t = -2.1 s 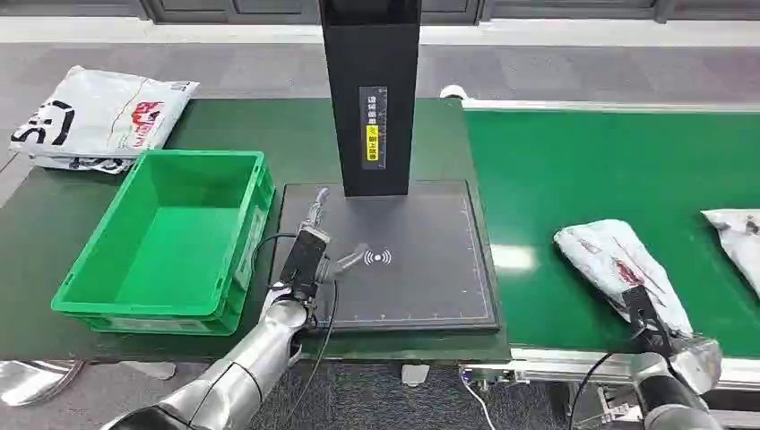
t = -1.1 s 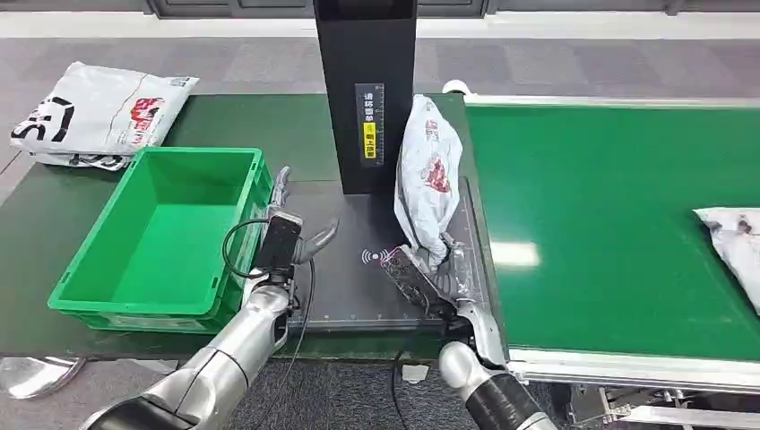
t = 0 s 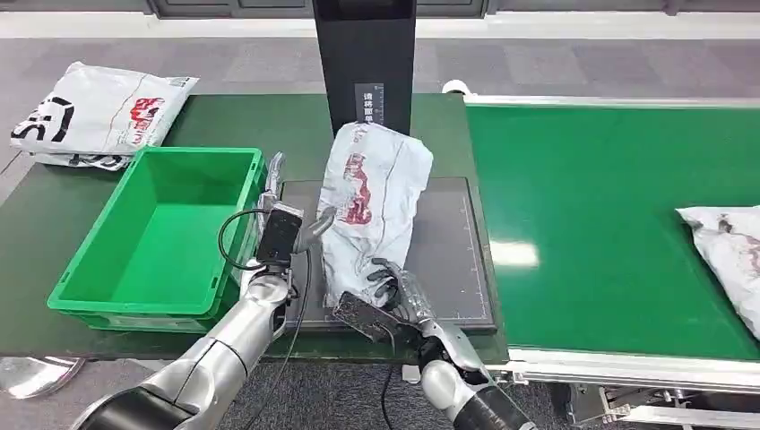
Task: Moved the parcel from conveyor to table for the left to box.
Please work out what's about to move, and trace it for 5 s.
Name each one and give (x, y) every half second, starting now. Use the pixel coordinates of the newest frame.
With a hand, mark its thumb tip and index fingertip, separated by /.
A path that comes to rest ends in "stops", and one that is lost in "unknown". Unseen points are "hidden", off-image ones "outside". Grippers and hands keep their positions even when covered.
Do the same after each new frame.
white plastic parcel with red print: (373, 214) (370, 235) (370, 263) (376, 274) (380, 279) (318, 254) (221, 214) (161, 209) (164, 237) (176, 236) (185, 236)
white plastic parcel with faded print: (739, 261) (734, 265) (727, 271) (720, 275) (714, 278) (708, 278) (702, 277) (696, 277) (692, 277) (687, 277) (683, 277)
left robot hand: (334, 209)/(280, 154) (328, 202)/(268, 146) (361, 237)/(346, 176) (395, 265)/(389, 232) (400, 282)/(394, 256) (340, 252)/(333, 222) (251, 198)/(238, 168) (200, 184)/(185, 155) (210, 206)/(193, 178) (216, 181)/(187, 140) (194, 120)/(137, 46)
right robot hand: (375, 289)/(375, 261) (387, 248)/(419, 202) (487, 208)/(539, 179) (511, 193)/(567, 169) (513, 193)/(568, 170) (522, 199)/(577, 180) (530, 205)/(587, 190) (537, 210)/(594, 197) (542, 213)/(600, 201) (546, 215)/(605, 205) (539, 213)/(600, 206)

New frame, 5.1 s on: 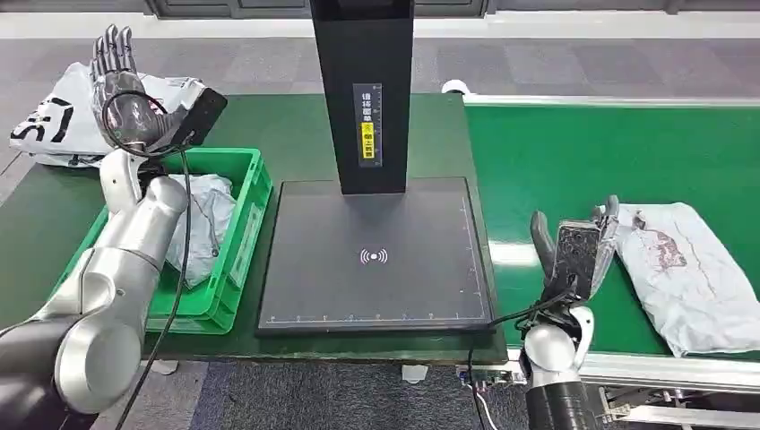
white plastic parcel with faded print: (682, 277) (679, 277) (672, 277) (663, 276) (641, 270) (571, 244) (500, 217) (447, 234) (422, 244) (427, 240) (419, 250)
long white plastic parcel: hidden hidden hidden (757, 240) (756, 251) (754, 258) (753, 265) (751, 269) (748, 274) (746, 279) (744, 284)
left robot hand: (190, 108)/(127, 27) (281, 118)/(247, 65) (394, 205)/(366, 152) (411, 239)/(388, 174) (394, 234)/(370, 172) (363, 219)/(330, 160) (332, 203)/(290, 148) (322, 196)/(279, 142) (321, 190)/(276, 134) (319, 186)/(272, 131) (323, 192)/(279, 134)
right robot hand: (538, 213)/(598, 207) (568, 222)/(637, 215) (613, 271)/(701, 267) (625, 311)/(693, 331) (613, 305)/(655, 319) (555, 271)/(588, 272) (498, 236)/(520, 226) (416, 258)/(432, 252) (381, 273)/(391, 255) (412, 244)/(428, 220) (455, 227)/(482, 207)

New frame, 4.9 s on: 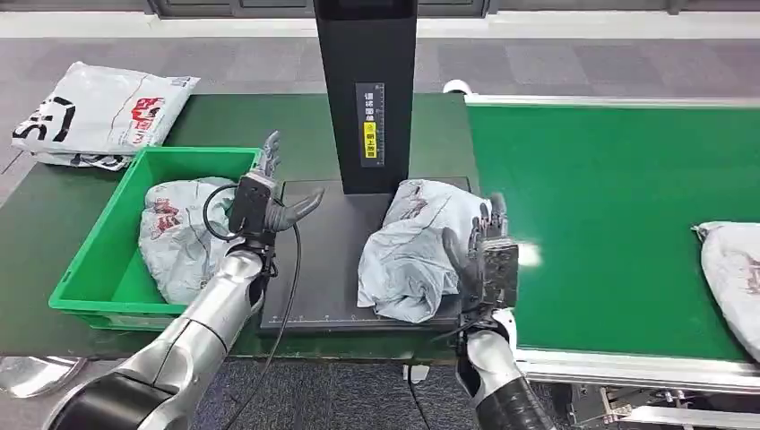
white plastic parcel with faded print: (419, 249) (423, 256) (438, 270) (446, 281) (431, 286) (423, 289) stops
long white plastic parcel: (745, 283) (741, 287) (738, 293) (735, 297) (727, 297) (721, 297) (714, 298) (708, 298) (701, 298) (693, 298) (687, 300)
left robot hand: (322, 189)/(278, 132) (345, 232)/(324, 177) (388, 296)/(400, 253) (396, 298)/(405, 264) (370, 247)/(366, 219) (321, 183)/(308, 157) (239, 99)/(221, 68) (334, 189)/(312, 121) (380, 223)/(358, 154) (413, 270)/(409, 216) (427, 301)/(436, 263)
right robot hand: (447, 229)/(482, 205) (481, 224)/(498, 210) (502, 220)/(527, 209) (514, 214)/(536, 210) (518, 218)/(540, 215) (527, 218)/(548, 216) (540, 211)/(561, 213) (547, 214)/(571, 217) (550, 204)/(588, 205) (560, 192)/(608, 192) (564, 184)/(612, 188)

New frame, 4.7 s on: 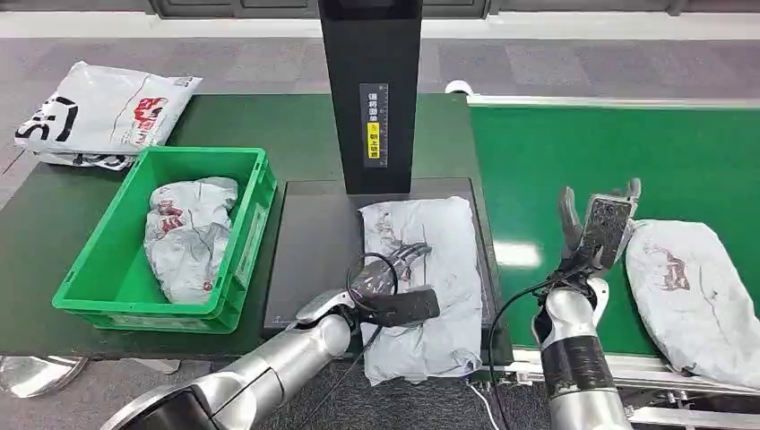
white plastic parcel with faded print: (423, 289) (426, 292) (424, 293) (363, 178) (296, 168) (254, 181) (219, 199) (197, 210) stops
long white plastic parcel: (690, 298) (685, 302) (679, 303) (672, 303) (662, 301) (652, 300) (642, 300) (633, 299) (623, 299) (617, 299) (609, 299)
left robot hand: (422, 292)/(429, 247) (430, 306)/(441, 274) (427, 298)/(431, 272) (360, 154)/(346, 126) (288, 145)/(272, 116) (247, 162)/(232, 134) (215, 185)/(200, 159) (195, 191)/(178, 158) (194, 137)/(131, 93) (239, 133)/(184, 95) (334, 161)/(292, 112)
right robot hand: (566, 188)/(616, 190) (562, 182)/(609, 186) (577, 184)/(628, 190) (585, 198)/(632, 205) (582, 209)/(622, 216) (581, 217)/(620, 225) (579, 223)/(620, 232) (578, 227)/(620, 235) (585, 245)/(627, 249) (585, 278)/(616, 235) (590, 262)/(641, 234)

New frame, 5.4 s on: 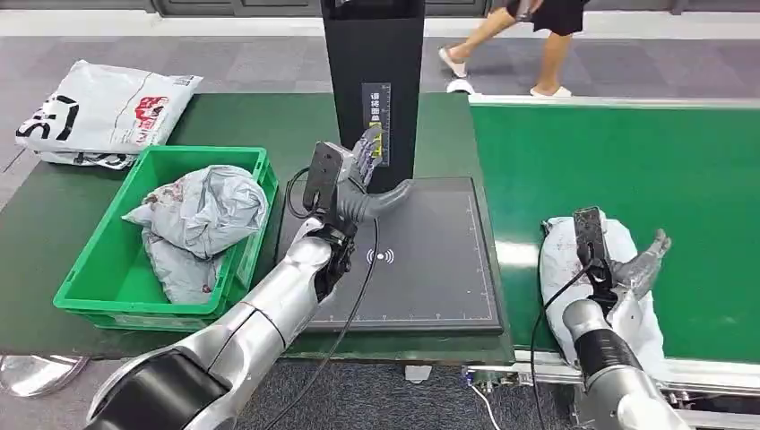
long white plastic parcel: (602, 298) (595, 297) (588, 293) (595, 225) (577, 177) (459, 206) (421, 231) (403, 256) (400, 260) (401, 259) (409, 268)
left robot hand: (411, 183)/(379, 126) (411, 188)/(382, 132) (410, 195)/(380, 137) (393, 198)/(359, 141) (380, 201)/(343, 143) (385, 200)/(345, 141) (381, 200)/(338, 142) (374, 200)/(330, 144) (382, 222)/(344, 164) (392, 251)/(364, 188) (406, 292)/(402, 244)
right robot hand: (594, 249)/(660, 233) (570, 272)/(610, 268) (569, 286)/(593, 286) (573, 249)/(600, 237) (557, 222)/(584, 202) (459, 240)/(478, 218) (417, 250)/(433, 231) (388, 258)/(402, 243) (428, 246)/(456, 232) (485, 229)/(532, 215) (501, 216)/(554, 204)

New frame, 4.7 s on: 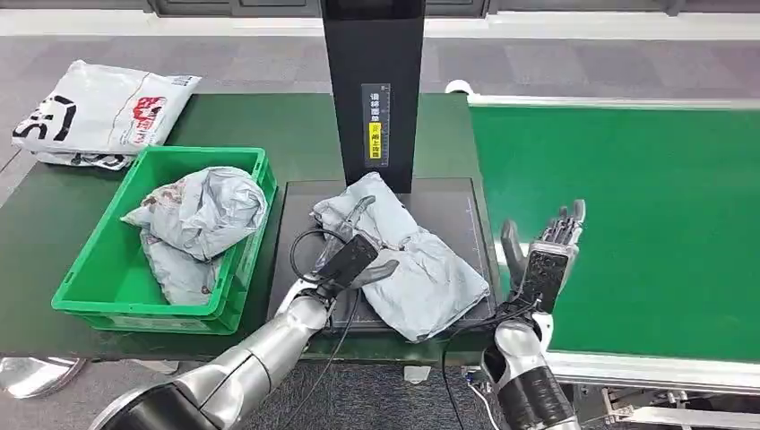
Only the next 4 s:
long white plastic parcel: (401, 259) (414, 274) (415, 283) (366, 251) (285, 192) (203, 133) (164, 127) (155, 157) (146, 188)
left robot hand: (397, 263)/(372, 197) (412, 311)/(422, 274) (409, 307)/(412, 278) (359, 268)/(354, 240) (278, 206)/(264, 174) (197, 145)/(174, 108) (168, 134)/(139, 95) (174, 156)/(141, 117) (179, 179)/(143, 140)
right robot hand: (508, 222)/(563, 208) (496, 211)/(547, 202) (492, 213)/(542, 202) (494, 217)/(543, 205) (499, 221)/(549, 211) (505, 226)/(556, 216) (508, 229)/(559, 219) stops

